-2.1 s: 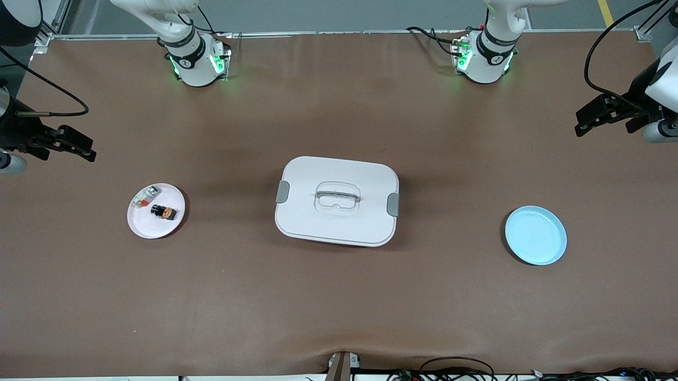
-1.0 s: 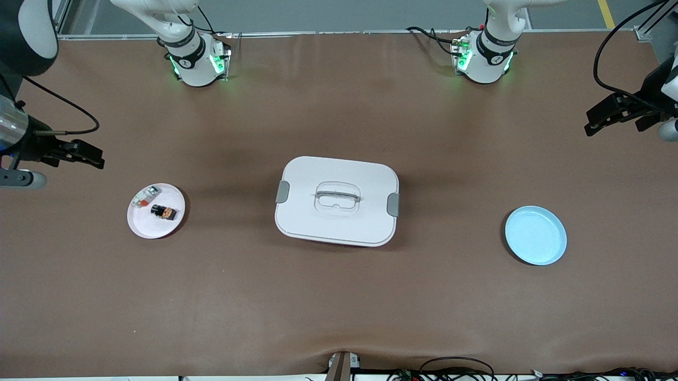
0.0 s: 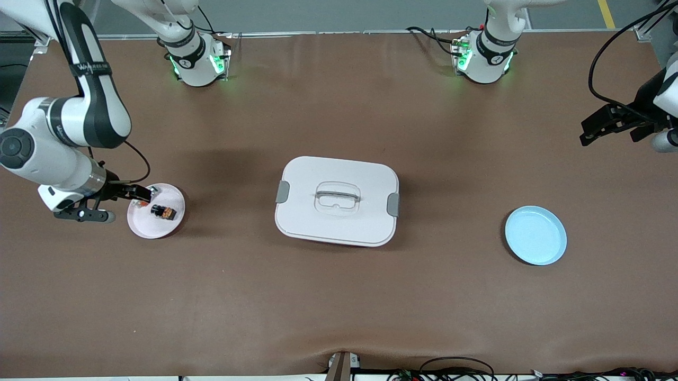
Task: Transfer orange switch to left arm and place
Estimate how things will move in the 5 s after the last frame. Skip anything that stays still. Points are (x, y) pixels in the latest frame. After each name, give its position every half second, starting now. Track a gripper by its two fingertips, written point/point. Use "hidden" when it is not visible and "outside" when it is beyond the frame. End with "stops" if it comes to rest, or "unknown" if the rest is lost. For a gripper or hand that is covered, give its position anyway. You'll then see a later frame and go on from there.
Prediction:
orange and black switch: (163, 212) (163, 212) (163, 212) (163, 212) (163, 212) (163, 212) (163, 212) (157, 208) (153, 198) (189, 176) (250, 161)
robot's left gripper: (584, 142)/(630, 139) (579, 145)/(625, 142) (571, 145)/(617, 142) (570, 146)/(615, 143) (568, 146)/(614, 143) (568, 147)/(613, 145) (550, 148)/(595, 148) (548, 151)/(593, 150) (538, 149)/(582, 149) (546, 143)/(591, 143) (538, 131)/(581, 132)
robot's right gripper: (116, 197)/(147, 199) (128, 200)/(155, 208) (138, 207)/(164, 215) (145, 209)/(170, 215) (147, 208)/(172, 215) (149, 208)/(174, 215) (153, 210)/(172, 215) (151, 209)/(170, 214) (134, 193)/(158, 198) (164, 167)/(189, 176) (235, 145)/(257, 158)

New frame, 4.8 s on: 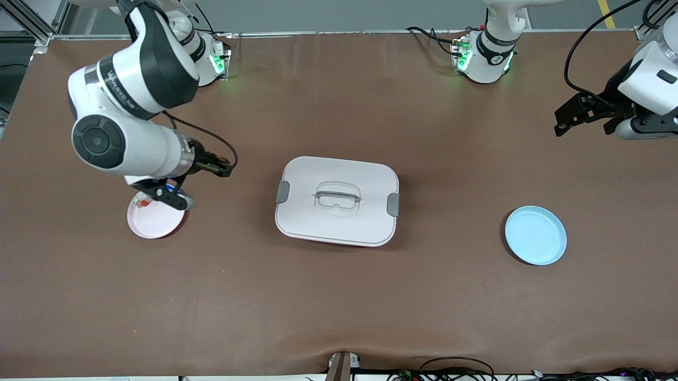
orange and black switch: (220, 165) (285, 156) (340, 153) (369, 158) (376, 161) (380, 159) (382, 157) (383, 157) (387, 157) (402, 165) (436, 185)
robot's left gripper: (557, 133)/(603, 131) (500, 132)/(540, 135) (462, 151)/(497, 155) (413, 145)/(446, 155) (392, 141)/(421, 154) (379, 145)/(403, 157) (371, 147)/(389, 156) (375, 151)/(385, 156) (376, 152)/(385, 157) (385, 158)/(395, 164) (428, 181)/(439, 186)
robot's right gripper: (204, 154)/(228, 165) (269, 143)/(289, 158) (340, 137)/(356, 155) (370, 146)/(383, 165) (372, 150)/(385, 170) (379, 145)/(391, 165) (381, 144)/(394, 163) (382, 144)/(394, 164) (380, 143)/(394, 165) (367, 148)/(384, 174) (307, 153)/(333, 170)

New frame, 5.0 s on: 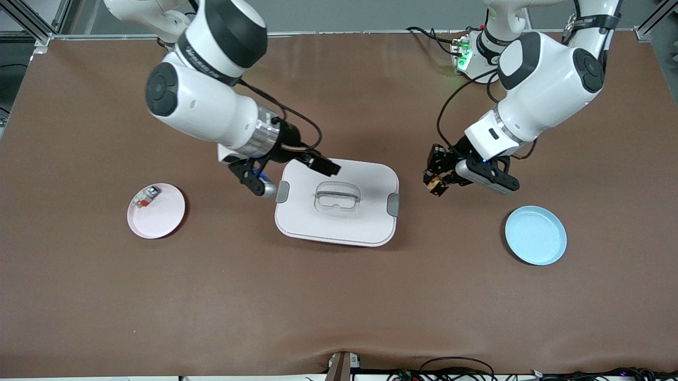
orange and black switch: (434, 184) (472, 199) (507, 206) (522, 216) (537, 226) (541, 232) (539, 235) stops
robot's left gripper: (426, 180)/(438, 185) (465, 195)/(477, 199) (501, 201)/(512, 209) (533, 208)/(542, 218) (540, 222)/(544, 232) (545, 231)/(547, 241) (541, 233)/(543, 243) (540, 228)/(543, 250) (549, 230)/(565, 259) (541, 232)/(572, 254) (540, 238)/(575, 246)
robot's right gripper: (310, 153)/(336, 170) (242, 164)/(276, 170) (155, 171)/(192, 170) (95, 172)/(132, 172) (67, 152)/(107, 153) (51, 141)/(93, 143) (41, 135)/(85, 138) stops

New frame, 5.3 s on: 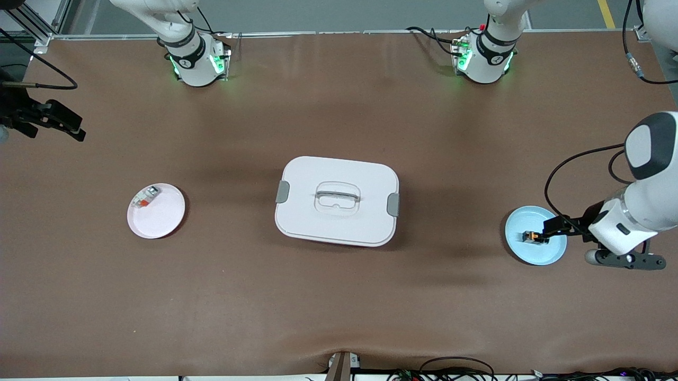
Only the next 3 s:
robot's left gripper: (546, 234)/(583, 238) (553, 211)/(595, 209) (578, 172)/(624, 167) (574, 134)/(619, 131) (572, 123)/(617, 121) stops

